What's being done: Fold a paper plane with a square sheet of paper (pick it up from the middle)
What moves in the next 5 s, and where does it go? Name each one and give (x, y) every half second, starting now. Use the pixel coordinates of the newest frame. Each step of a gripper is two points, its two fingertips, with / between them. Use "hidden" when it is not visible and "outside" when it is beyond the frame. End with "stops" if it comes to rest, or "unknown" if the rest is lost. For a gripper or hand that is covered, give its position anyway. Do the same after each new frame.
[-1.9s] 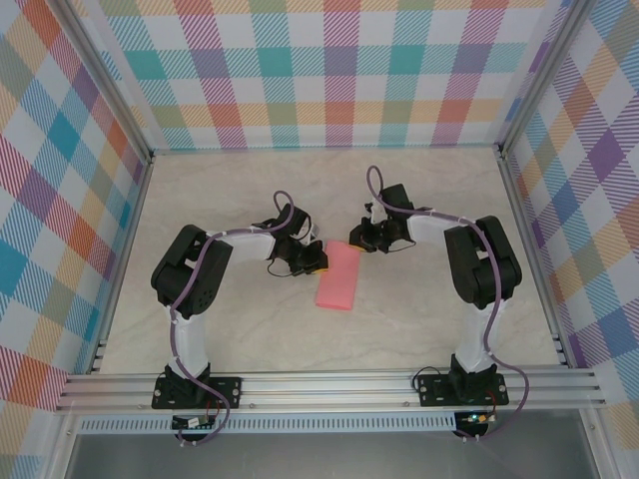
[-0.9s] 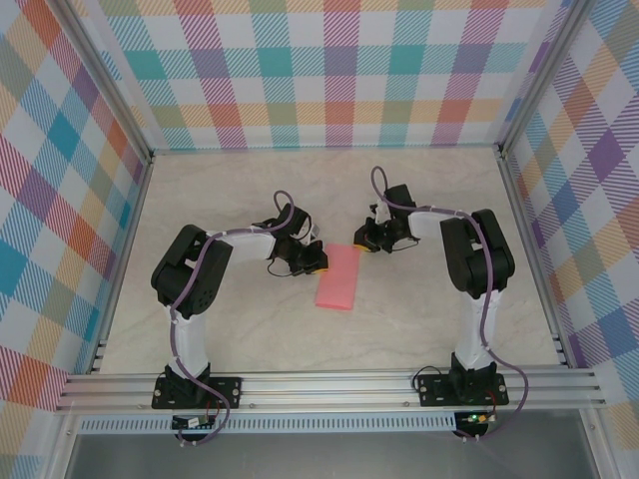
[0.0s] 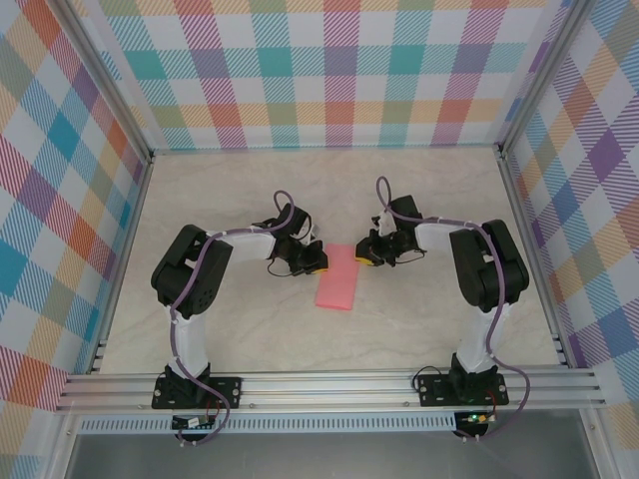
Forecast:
robot's left gripper: (327, 269)/(327, 269) (327, 269)/(327, 269) (327, 269)/(327, 269) (327, 269)/(327, 269) (327, 270)/(327, 270) (327, 270)/(327, 270) (327, 270)/(327, 270) (327, 270)/(327, 270) (319, 264)/(329, 260) (315, 278)/(326, 272) (320, 279)/(329, 275)
robot's right gripper: (353, 258)/(355, 259) (355, 265)/(358, 266) (349, 282)/(351, 283) (348, 278)/(350, 280) (344, 295)/(346, 296) (343, 304)/(346, 305) (344, 306)/(347, 307) (345, 308)/(348, 309) (348, 283)/(358, 286) stops

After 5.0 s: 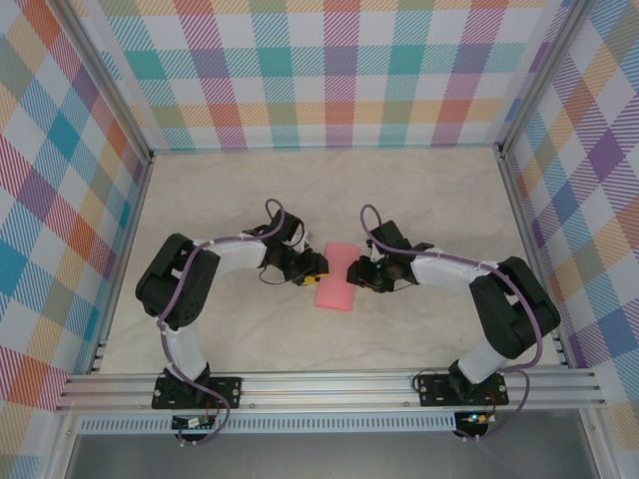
robot's left gripper: (320, 279)/(329, 275) (321, 280)/(330, 275) (322, 276)/(332, 271) (329, 271)/(335, 268) (329, 271)/(337, 267) (328, 268)/(339, 262) (332, 267)/(334, 266) (327, 267)/(327, 267) (329, 261)/(329, 261) stops
robot's right gripper: (349, 281)/(360, 284) (350, 282)/(361, 286) (351, 282)/(362, 286) (353, 276)/(367, 280) (356, 272)/(371, 275) (356, 275)/(372, 279) (354, 276)/(370, 279) (349, 280)/(365, 280) (348, 280)/(365, 279) (332, 293)/(348, 287) (317, 305)/(336, 291)

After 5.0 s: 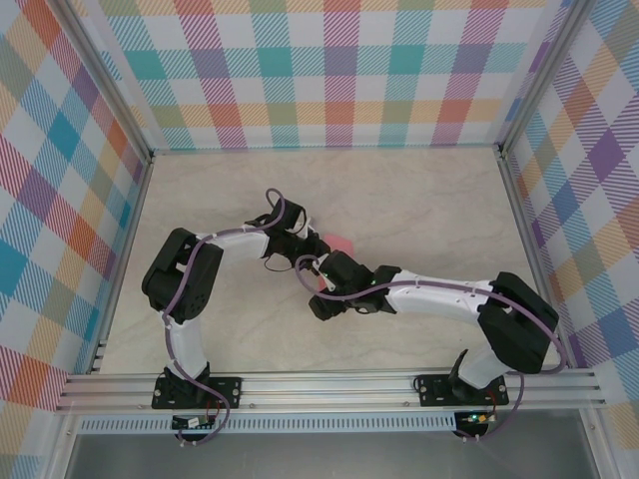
pink folded paper: (336, 271) (336, 271) (336, 271) (336, 271) (339, 273) (342, 280) stops
robot's left gripper: (329, 262)/(332, 260) (329, 264)/(332, 262) (329, 264)/(332, 262) (315, 262)/(326, 256) (290, 258)/(304, 252) (306, 270)/(309, 268) (318, 282)/(320, 281) (324, 293)/(325, 293) stops
robot's right gripper: (317, 305)/(335, 291) (324, 301)/(340, 288) (330, 295)/(340, 287) (336, 290)/(336, 290) (340, 286)/(340, 286) (337, 295)/(338, 295) (335, 300)/(337, 300) (336, 298)/(338, 298) (342, 293)/(344, 293) (343, 292)/(346, 292) (347, 293)/(350, 293)

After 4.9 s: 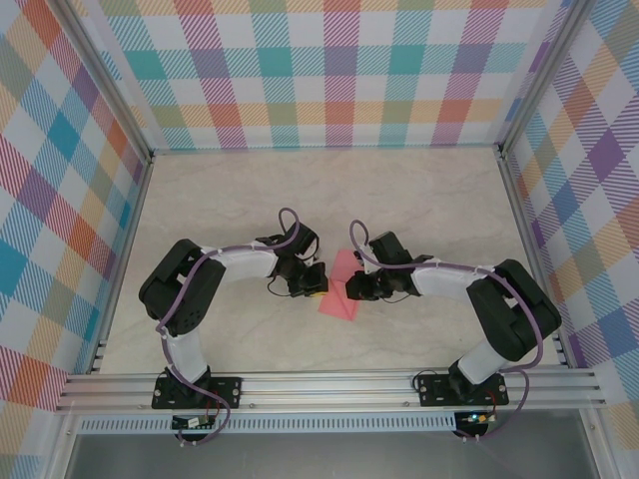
robot's left gripper: (326, 293)/(326, 293) (326, 292)/(327, 292) (326, 292)/(327, 292) (326, 292)/(327, 292) (326, 292)/(327, 292) (326, 292)/(327, 292) (327, 292)/(327, 292) (324, 292)/(327, 291) (335, 275)/(335, 275) (343, 272)/(343, 272) (346, 278)/(347, 278)

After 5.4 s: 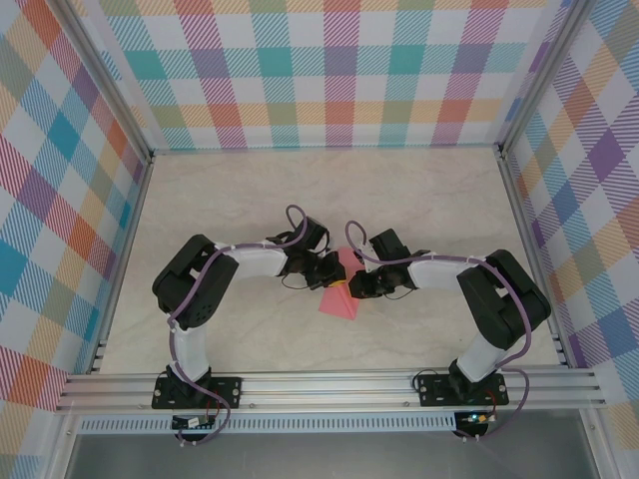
robot's right gripper: (350, 293)/(353, 292) (350, 292)/(353, 292) (353, 283)/(365, 282) (346, 294)/(348, 294) (341, 301)/(343, 302) (342, 305)/(346, 306) (343, 306)/(347, 308) (347, 310)/(350, 311) (347, 316)/(351, 317) (350, 316)/(353, 317) (352, 315)/(356, 316)

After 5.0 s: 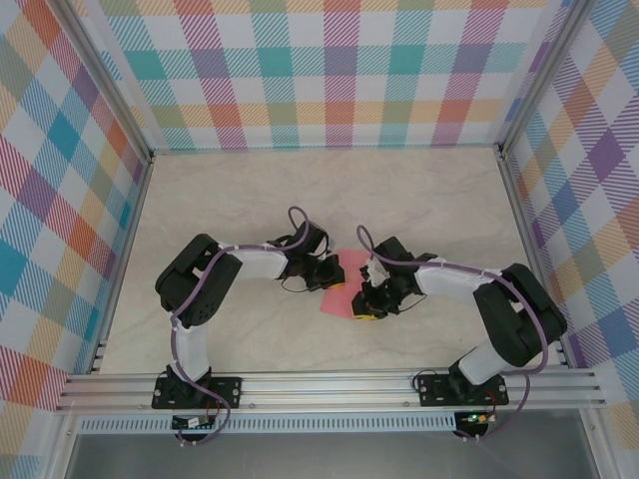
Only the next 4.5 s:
robot's left gripper: (344, 283)/(344, 283) (344, 283)/(344, 283) (340, 283)/(343, 282) (348, 293)/(350, 292) (345, 294)/(345, 294) (344, 293)/(344, 293) (339, 286)/(340, 286) (335, 279)/(335, 279) (327, 272)/(328, 272) (330, 262)/(331, 262)

